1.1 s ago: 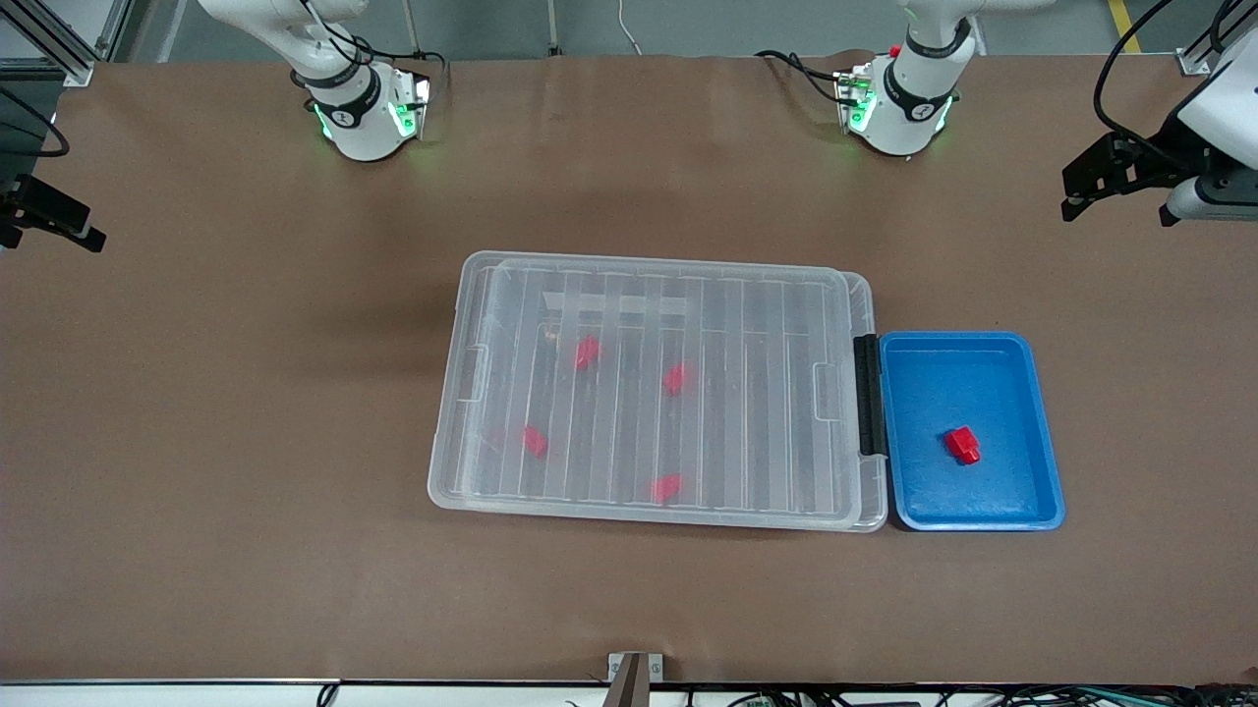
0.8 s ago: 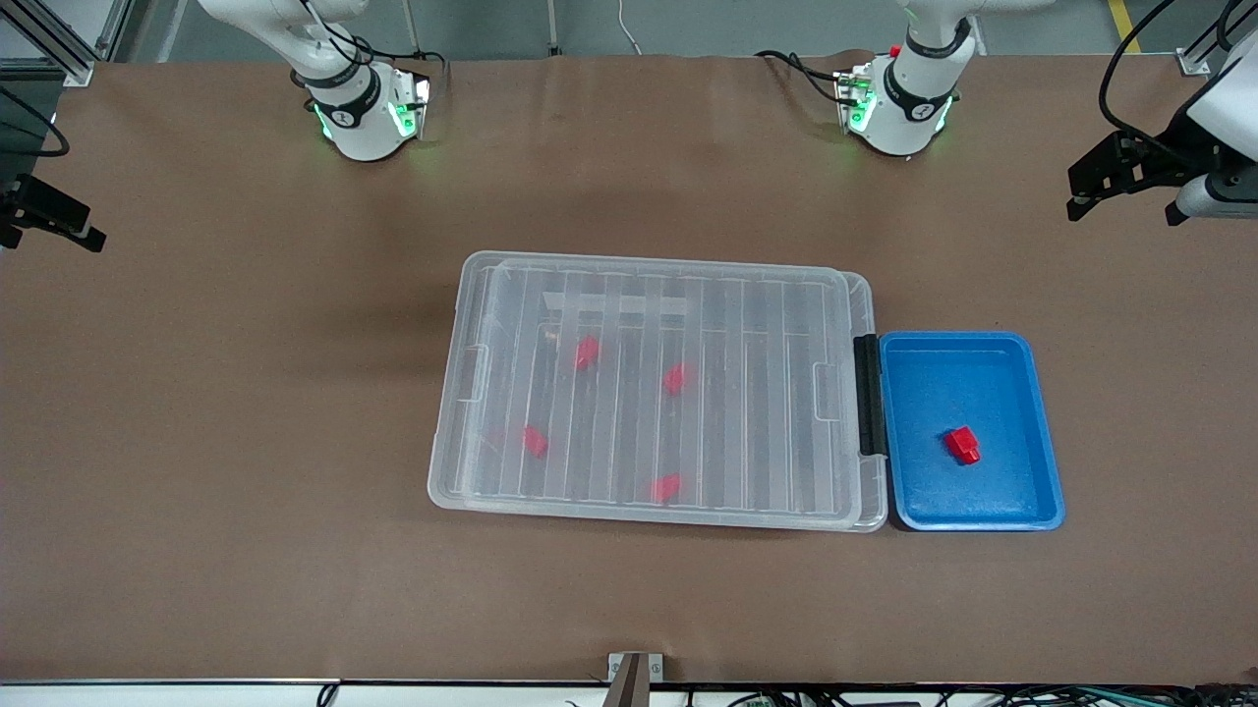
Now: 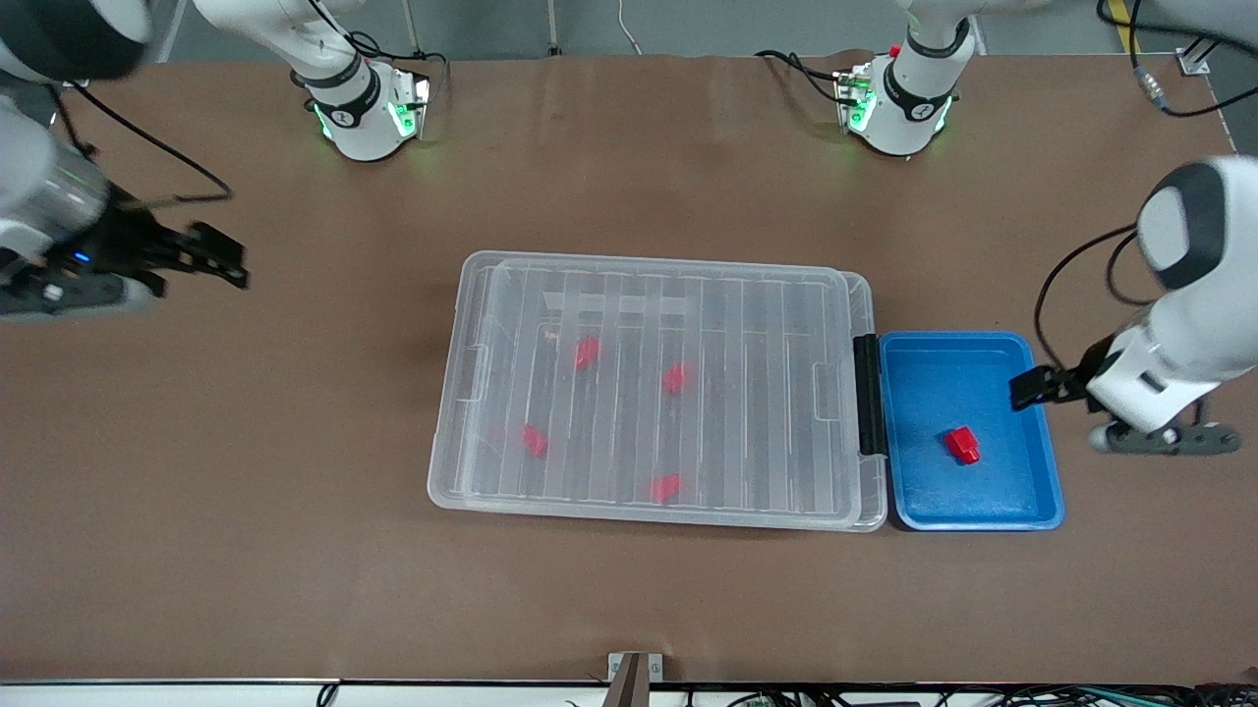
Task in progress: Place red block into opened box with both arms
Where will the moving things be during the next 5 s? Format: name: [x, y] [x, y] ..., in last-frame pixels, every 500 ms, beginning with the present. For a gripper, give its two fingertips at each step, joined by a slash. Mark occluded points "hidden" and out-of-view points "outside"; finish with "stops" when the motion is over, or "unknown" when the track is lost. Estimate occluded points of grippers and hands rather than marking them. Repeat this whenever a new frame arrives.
red block: [963, 446] [963, 446] [962, 446] [960, 448] [971, 456] [989, 444] [939, 425] [849, 412] [798, 410] hidden [759, 399]
clear plastic box lid: [651, 391] [651, 391] [651, 391] [649, 391] [632, 391] [579, 391] [538, 397] stops
robot's left gripper: [1016, 405]/[1085, 406] [957, 448]/[1012, 445] [938, 450]/[985, 443] [942, 446]/[963, 443] [954, 456]/[974, 454] [976, 437]/[1000, 436] [918, 416]/[942, 415] [826, 402]/[850, 400] [784, 405]/[805, 402] [764, 392]/[784, 391] [750, 395]/[790, 392]
robot's right gripper: [170, 291]/[247, 283] [358, 388]/[423, 377] [381, 401]/[442, 390] [400, 402]/[459, 391] [383, 403]/[442, 395] [328, 404]/[387, 402] [288, 405]/[348, 401] [257, 399]/[323, 395] [62, 338]/[142, 343] [10, 265]/[89, 272] [11, 259]/[92, 265]

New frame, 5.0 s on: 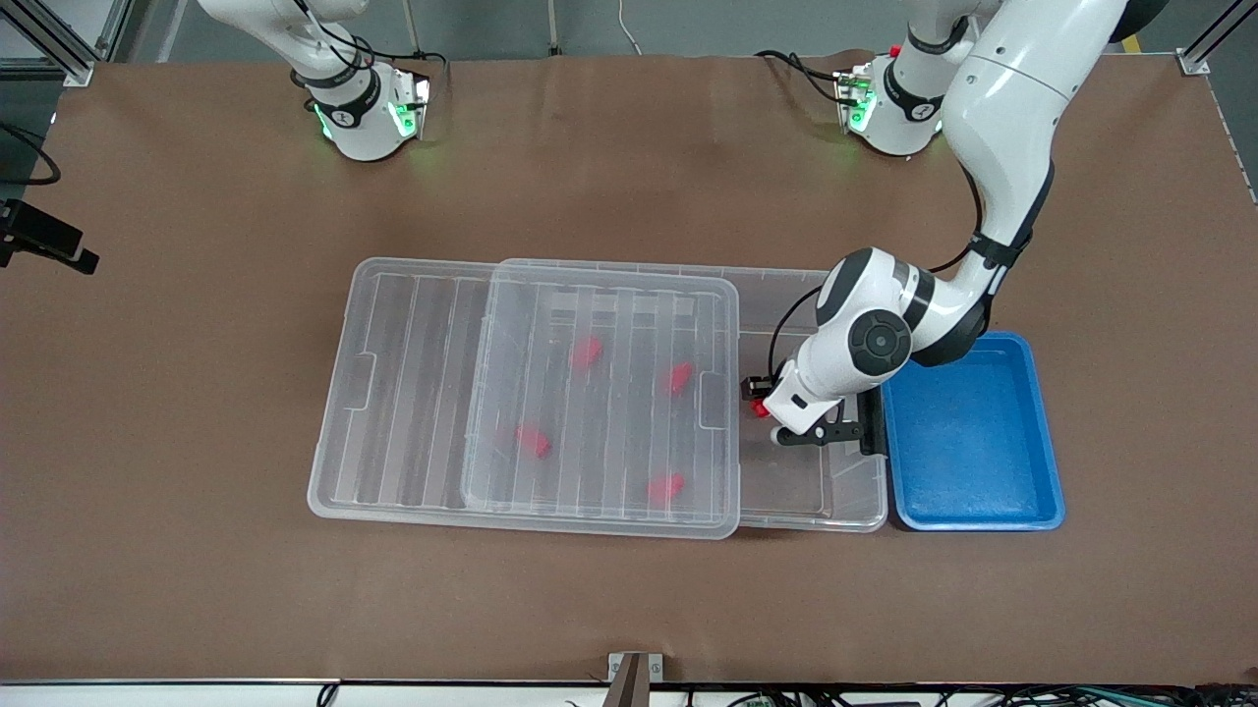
clear plastic box lid: [529, 397] [529, 397] [529, 397] [529, 397] [529, 397] [529, 397] [535, 397] [561, 397] [601, 398] [639, 399] [641, 399]
robot's left gripper: [751, 395]/[789, 392] [769, 399]/[825, 394] [859, 398]/[924, 386] [989, 368]/[1058, 348] [1065, 300]/[1149, 295] [1046, 266]/[1132, 269] [1051, 232]/[1138, 235] stops
robot's right gripper: [12, 259]/[92, 265] [9, 255]/[91, 261] [13, 251]/[93, 258] [45, 266]/[119, 272] [245, 348]/[266, 346] [303, 370]/[303, 370] [333, 365]/[334, 365] [370, 359]/[370, 359] [403, 355]/[403, 355] [441, 358]/[442, 357] [427, 362]/[435, 360]

